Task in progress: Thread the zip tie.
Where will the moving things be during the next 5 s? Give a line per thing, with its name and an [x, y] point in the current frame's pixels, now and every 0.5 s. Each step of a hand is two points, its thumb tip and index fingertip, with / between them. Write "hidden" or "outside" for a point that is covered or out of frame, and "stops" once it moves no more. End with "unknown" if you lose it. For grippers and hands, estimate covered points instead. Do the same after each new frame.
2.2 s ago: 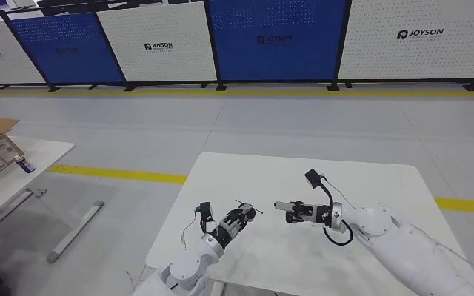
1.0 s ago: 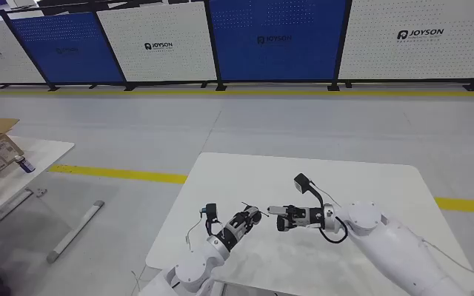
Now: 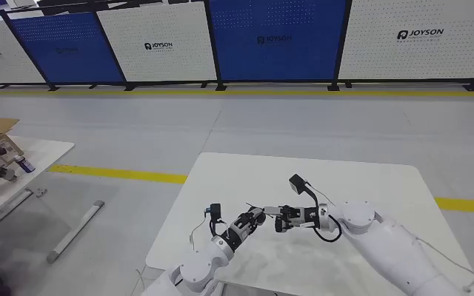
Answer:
black zip tie: [259, 209] [260, 209] [260, 209] [260, 210] [261, 211] [262, 212] [263, 214] [264, 215] [265, 217] stops
robot's right gripper: [272, 217] [275, 216] [274, 219] [275, 219] [277, 220] [278, 220] [278, 218] [278, 219] [281, 222] stops

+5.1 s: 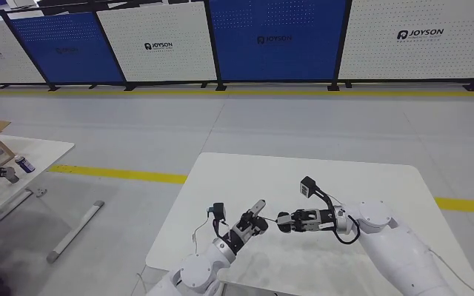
robot's left gripper: [261, 213] [260, 212] [259, 219] [263, 222] [267, 223] [264, 216] [264, 220] stops

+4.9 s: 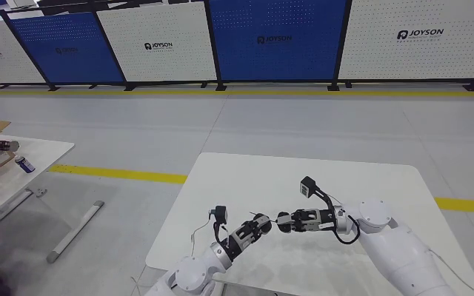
black zip tie: [265, 218] [265, 219] [263, 219] [262, 218] [256, 223] [256, 214] [254, 208] [250, 204] [251, 201] [260, 212] [257, 208]
robot's left gripper: [264, 220] [264, 222] [261, 221] [261, 221] [252, 226] [254, 218] [249, 210] [248, 207] [250, 203] [258, 215] [249, 210]
robot's right gripper: [282, 221] [280, 221] [293, 223] [293, 226] [315, 236] stops

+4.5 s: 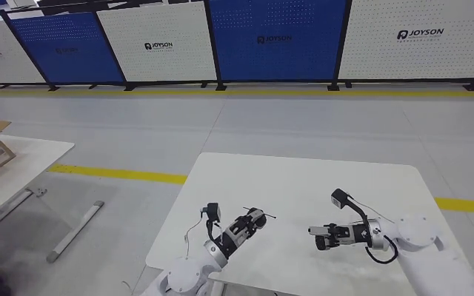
black zip tie: [260, 212] [257, 208] [255, 204] [256, 206] [256, 206] [259, 209] stops
robot's left gripper: [258, 215] [249, 210] [251, 208] [253, 208] [254, 208] [258, 211] stops
robot's right gripper: [315, 236] [315, 236] [315, 236] [315, 236] [315, 236] [315, 236] [315, 236] [315, 236] [315, 236] [338, 234] [344, 233]

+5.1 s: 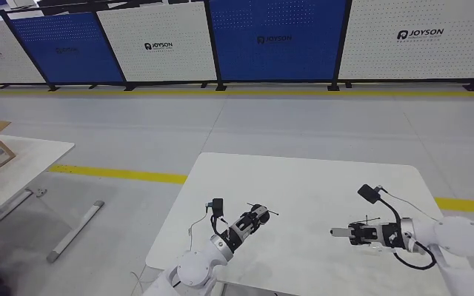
robot's right gripper: [343, 233] [367, 233] [368, 233] [375, 230] [375, 230] [374, 232] [376, 234] [373, 228] [370, 228] [368, 222] [369, 223]

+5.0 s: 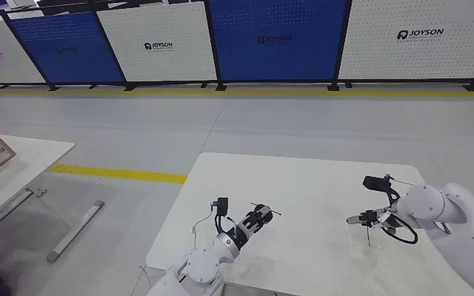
black zip tie: [368, 231] [368, 231] [368, 231] [368, 231] [368, 231] [368, 231] [369, 230] [369, 230] [367, 228] [364, 225] [362, 221]
right robot hand: [366, 225]/[348, 221] [374, 229]/[366, 225] [373, 230]/[364, 227] [371, 229]/[363, 226] [371, 229]/[364, 228] [371, 230]/[365, 229] [371, 230]/[367, 228] [372, 230]/[369, 228] [370, 228]/[367, 226] [367, 225]/[364, 224] [365, 221]/[362, 220]

